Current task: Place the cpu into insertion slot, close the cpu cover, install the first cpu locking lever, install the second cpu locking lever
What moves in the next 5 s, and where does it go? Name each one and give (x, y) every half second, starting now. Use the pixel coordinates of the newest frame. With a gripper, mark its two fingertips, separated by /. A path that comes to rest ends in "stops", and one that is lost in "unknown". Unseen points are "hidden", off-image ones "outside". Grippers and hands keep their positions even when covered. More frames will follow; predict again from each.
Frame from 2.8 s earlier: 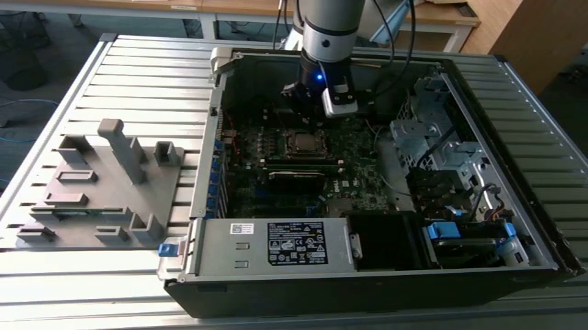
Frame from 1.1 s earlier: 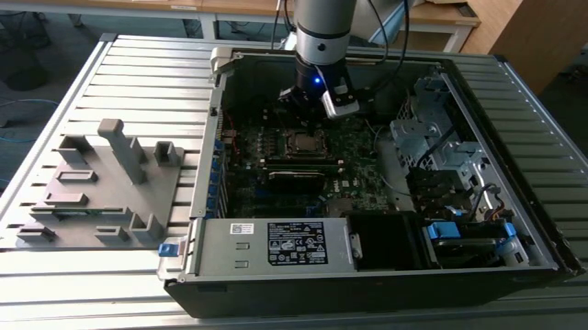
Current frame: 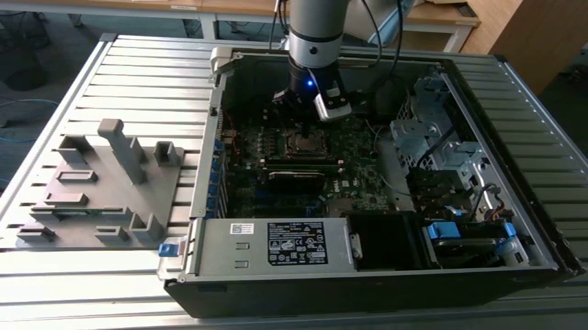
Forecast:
metal cpu locking lever: (314, 144) (313, 145) (311, 146) (310, 147) (309, 148) (308, 149) stops
gripper: (306, 136)/(306, 136) (304, 137)/(304, 137) (302, 138)/(302, 138) (298, 138)/(298, 138) (297, 138)/(297, 138) (296, 140)/(296, 140) stops

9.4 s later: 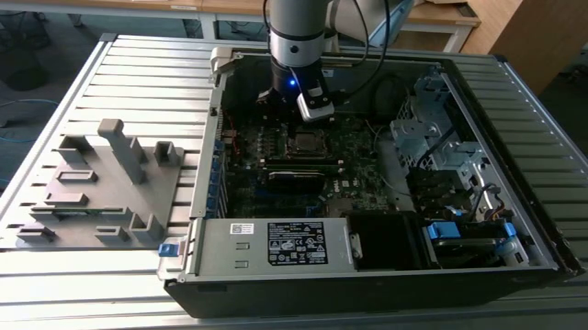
gripper: (294, 136)/(294, 136) (294, 136)/(294, 136) (294, 136)/(294, 136) (298, 136)/(298, 136) (304, 136)/(304, 136) (309, 136)/(309, 136) stops

